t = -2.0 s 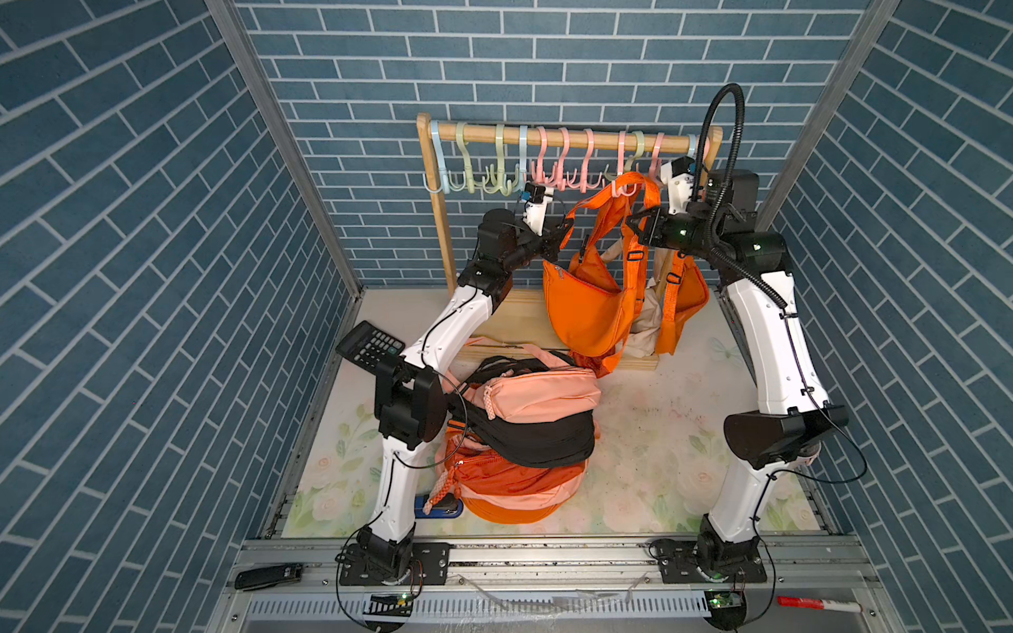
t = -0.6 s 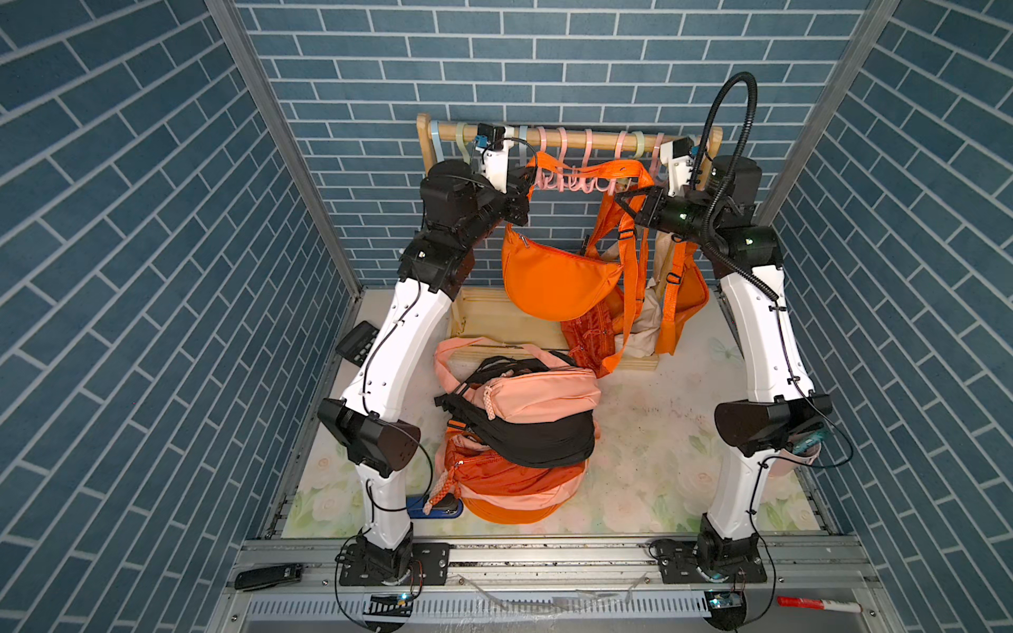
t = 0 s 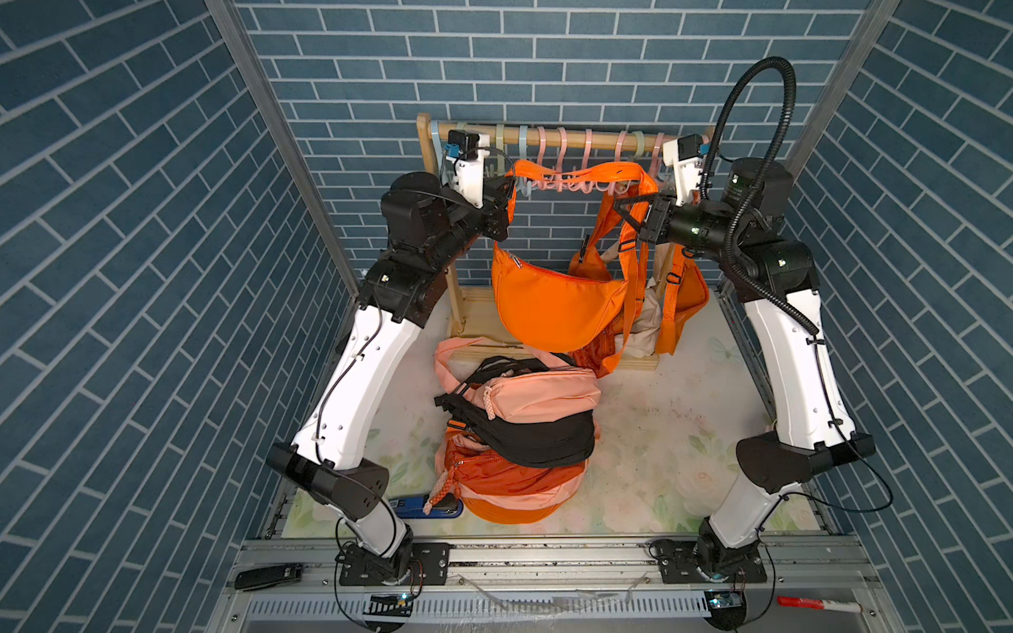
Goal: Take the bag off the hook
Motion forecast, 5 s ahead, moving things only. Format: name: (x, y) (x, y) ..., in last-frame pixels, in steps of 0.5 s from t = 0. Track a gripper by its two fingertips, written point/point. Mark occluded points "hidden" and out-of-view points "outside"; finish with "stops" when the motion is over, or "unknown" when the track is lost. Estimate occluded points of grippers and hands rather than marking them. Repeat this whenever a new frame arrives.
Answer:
bright orange crescent bag: (559, 291) (554, 309) (540, 344) (526, 380) (522, 410) (521, 411) (521, 404) (516, 404) stops
left gripper: (513, 176)/(514, 182) (494, 204)/(495, 210) (472, 251)/(475, 256) (451, 298)/(454, 302) (451, 327)/(454, 331) (453, 339)/(456, 343) (456, 347)/(459, 351) (451, 348)/(456, 353) (448, 350)/(454, 358) (453, 350)/(461, 365) (448, 349)/(456, 367)
right gripper: (613, 201)/(614, 206) (614, 220)/(616, 225) (606, 258)/(608, 263) (598, 296)/(600, 301) (590, 318)/(592, 323) (575, 323)/(576, 328) (557, 323)/(559, 328) (547, 327)/(549, 332) (538, 331)/(540, 336) (537, 328)/(540, 336) (545, 317)/(548, 326)

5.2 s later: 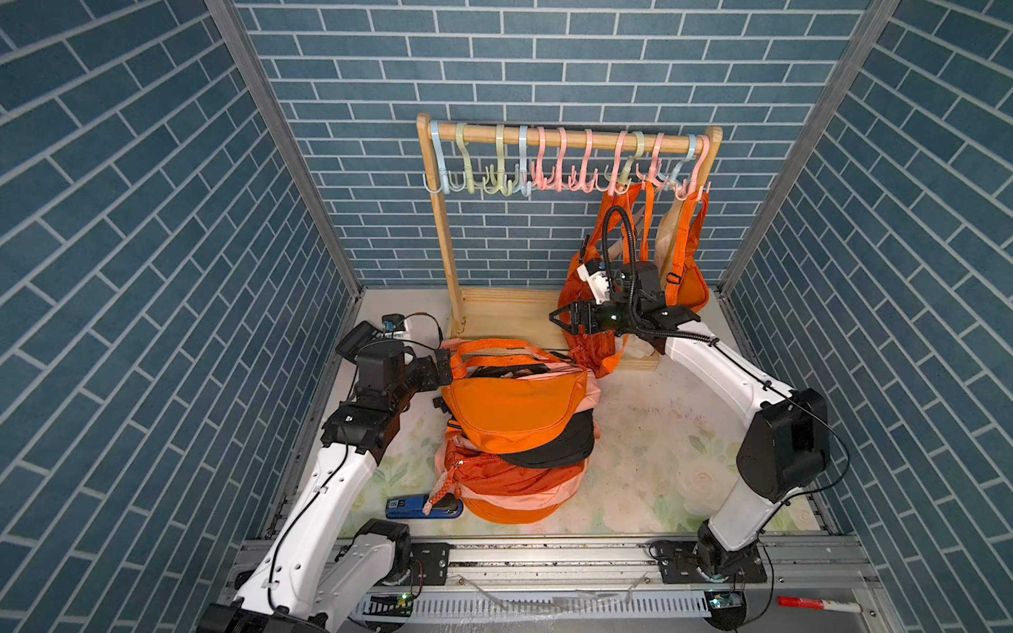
left gripper: (443, 348)/(451, 369) (445, 335)/(451, 356) (455, 312)/(464, 316) (465, 317)/(477, 317) (471, 321)/(482, 321) (472, 321)/(484, 321) (472, 321)/(486, 321) (498, 302)/(512, 303) (530, 279)/(544, 280) (574, 250)/(589, 252) (608, 235)/(624, 234)
right gripper: (549, 312)/(551, 320) (564, 305)/(565, 315) (585, 301)/(588, 311) (623, 274)/(626, 284) (621, 260)/(625, 269) (616, 254)/(619, 264) (618, 258)/(620, 264) (624, 260)/(625, 264) (630, 260)/(632, 264) (636, 260)/(638, 264) (642, 260)/(643, 265)

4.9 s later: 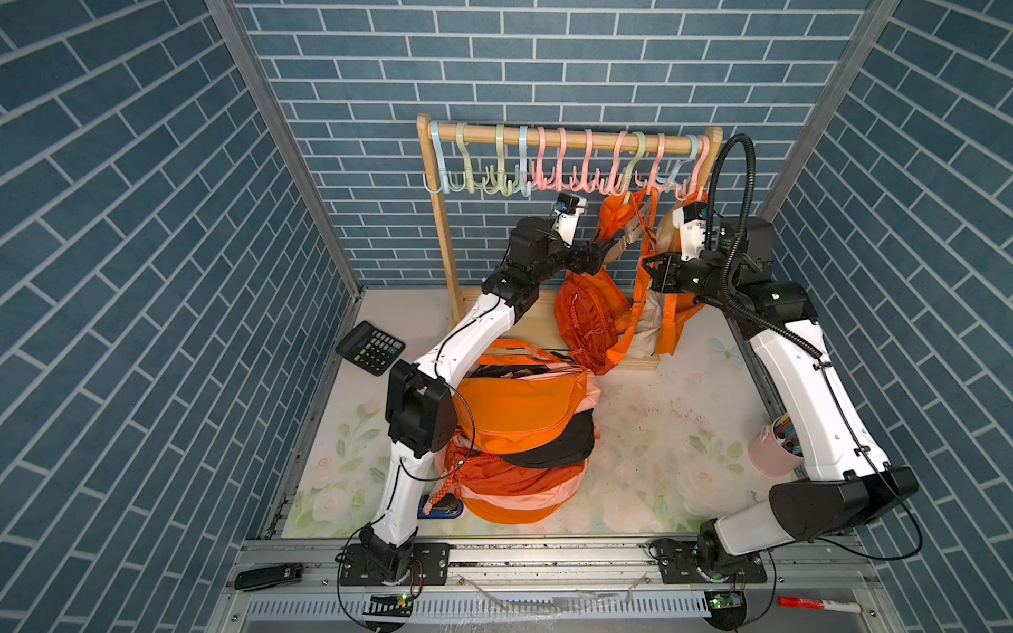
dark orange zippered waist bag: (595, 307) (595, 307) (596, 307) (598, 307) (601, 303) (605, 297) (613, 291) (625, 304) (620, 328) (601, 363) (554, 396)
left gripper: (608, 236)/(624, 234) (611, 233)/(625, 231) (604, 225)/(612, 226) (602, 219)/(607, 222) (602, 218)/(606, 222) (602, 216)/(606, 219) (603, 202)/(608, 207) (598, 219)/(603, 223) (579, 250)/(584, 255) (537, 299)/(542, 304) (469, 352)/(474, 356)
right gripper: (641, 260)/(643, 264) (644, 263)/(646, 267) (646, 265)/(647, 270) (644, 263)/(646, 268) (645, 246)/(647, 251) (653, 229)/(654, 234) (663, 221)/(664, 226) (685, 224)/(686, 229) (701, 236)/(702, 241) (699, 252)/(700, 256) (617, 286)/(619, 291)

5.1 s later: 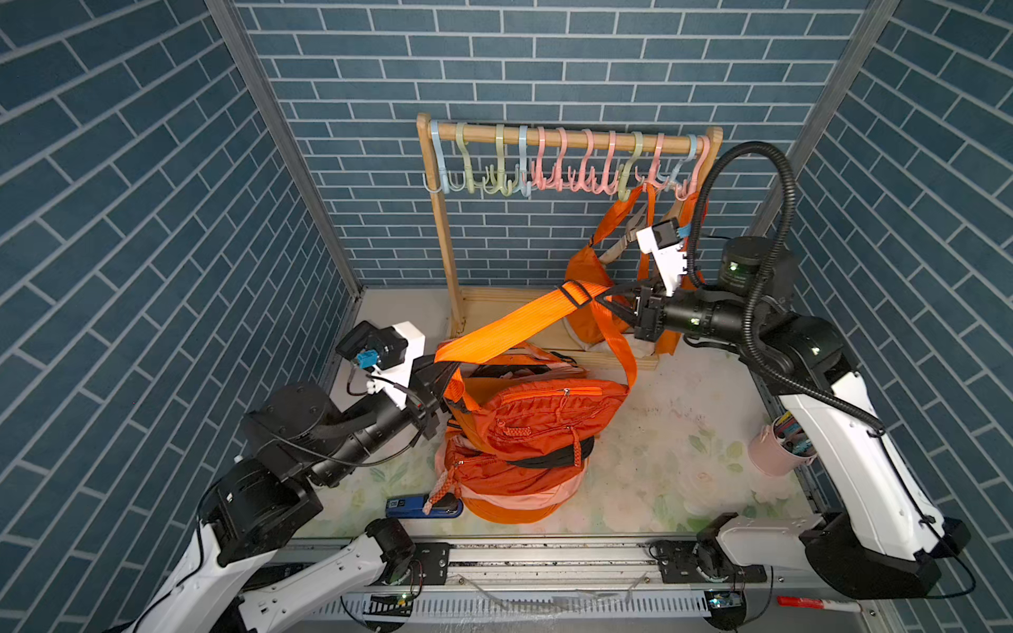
dark orange zippered waist bag: (543, 402) (527, 400) stops
left gripper: (454, 362)/(459, 367) (451, 377)/(454, 381) (448, 353)/(453, 358) (450, 348)/(455, 352) (451, 343)/(456, 348) (443, 343)/(449, 352) (440, 340)/(450, 354) (439, 333)/(449, 348) (429, 321)/(438, 339) (429, 310)/(436, 327) (461, 312)/(470, 317)
right gripper: (597, 294)/(598, 299) (571, 301)/(573, 305) (564, 302)/(565, 307) (558, 303)/(560, 308) (552, 304)/(554, 309) (546, 309)/(548, 314) (546, 293)/(547, 298) (542, 293)/(545, 301) (555, 280)/(560, 289) (576, 279)/(581, 288) (602, 285)/(607, 295)

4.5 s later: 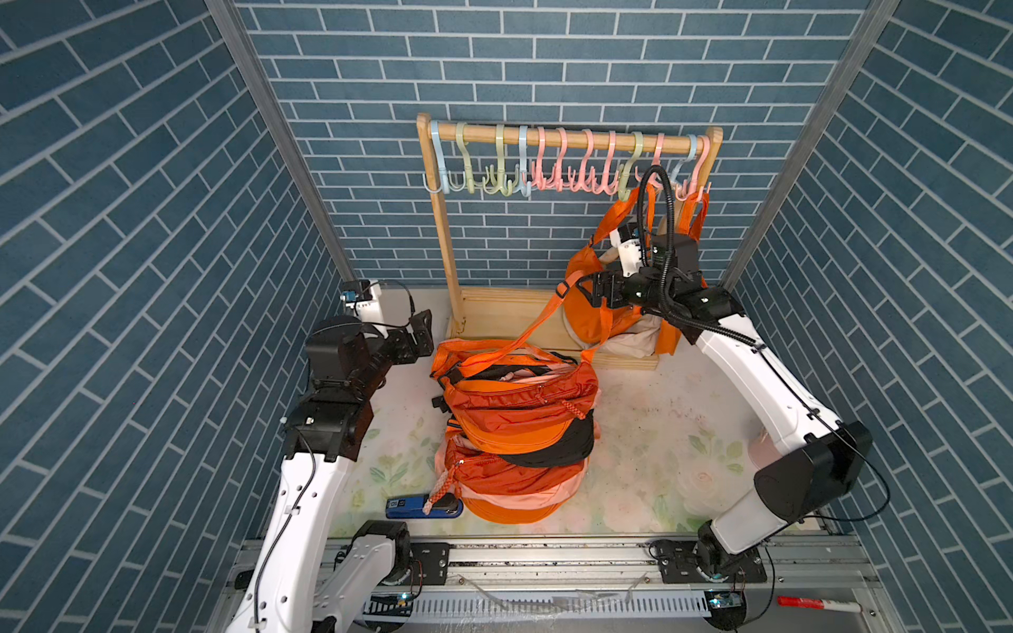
left gripper: (427, 310)/(434, 328) (459, 312)/(468, 318) (474, 316)/(485, 316) (476, 321)/(488, 321) (479, 327)/(490, 325) (480, 330)/(492, 328) (482, 331)/(494, 330) (483, 332)/(495, 331) (484, 333)/(496, 332) (488, 332)/(501, 330) (498, 325)/(511, 324)
right gripper: (575, 279)/(579, 288) (600, 285)/(605, 294) (602, 286)/(606, 296) (581, 283)/(585, 293) (560, 280)/(564, 291) (566, 278)/(569, 289) (594, 278)/(598, 289) (619, 274)/(624, 285) (619, 262)/(623, 272) (624, 257)/(626, 265) (636, 260)/(637, 265)

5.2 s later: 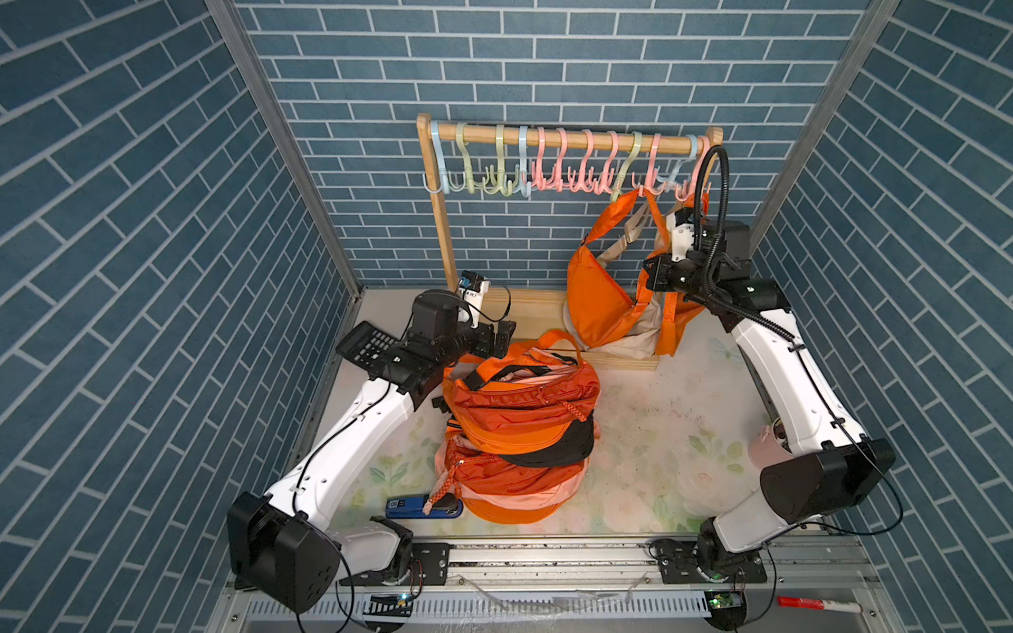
left gripper: (503, 321)/(516, 321) (533, 298)/(548, 299) (559, 278)/(574, 279) (578, 261)/(594, 261) (603, 248)/(619, 248) (625, 240)/(640, 240) (630, 234)/(640, 235) (627, 227)/(633, 230) (625, 220)/(630, 224) (620, 210)/(624, 215) (602, 198)/(606, 203)
right gripper: (641, 261)/(643, 266) (650, 262)/(652, 267) (656, 264)/(658, 268) (659, 266)/(661, 271) (654, 272)/(656, 278) (646, 277)/(647, 284) (643, 279)/(644, 284) (641, 270)/(643, 275) (641, 255)/(643, 259) (655, 232)/(657, 237) (665, 228)/(666, 233)

